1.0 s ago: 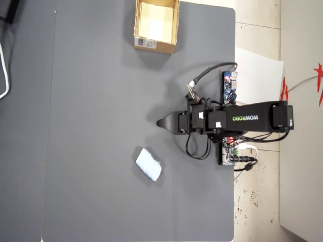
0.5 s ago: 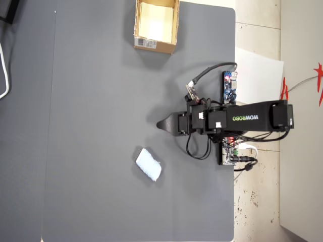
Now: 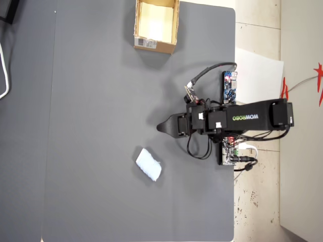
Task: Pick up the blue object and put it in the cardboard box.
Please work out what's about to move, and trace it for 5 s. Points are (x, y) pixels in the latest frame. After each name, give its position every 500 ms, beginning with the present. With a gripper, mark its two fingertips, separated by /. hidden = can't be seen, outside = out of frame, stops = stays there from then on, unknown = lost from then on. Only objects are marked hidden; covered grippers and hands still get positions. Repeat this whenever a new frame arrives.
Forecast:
light blue sponge: (149, 164) (149, 164) (149, 164) (149, 164) (149, 164) (148, 165) (147, 166) (144, 152) (146, 124) (150, 88) (153, 54)
black robot gripper: (156, 128)/(158, 128) (156, 130)/(158, 129) (156, 132)/(158, 131) (151, 154)/(154, 153) (148, 173)/(157, 162) (146, 172)/(155, 162) (144, 172)/(152, 162) (139, 157)/(146, 151) (140, 124)/(146, 124) (146, 82)/(150, 89) (155, 43)/(157, 58)

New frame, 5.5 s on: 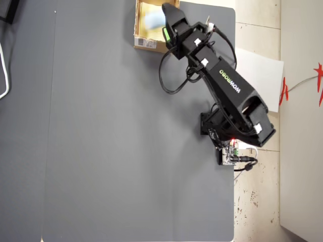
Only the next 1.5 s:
light blue sponge: (156, 20) (150, 16) stops
black robot gripper: (164, 5)/(164, 28) (156, 29)/(159, 47) (148, 85)/(152, 91) (149, 111)/(152, 112)

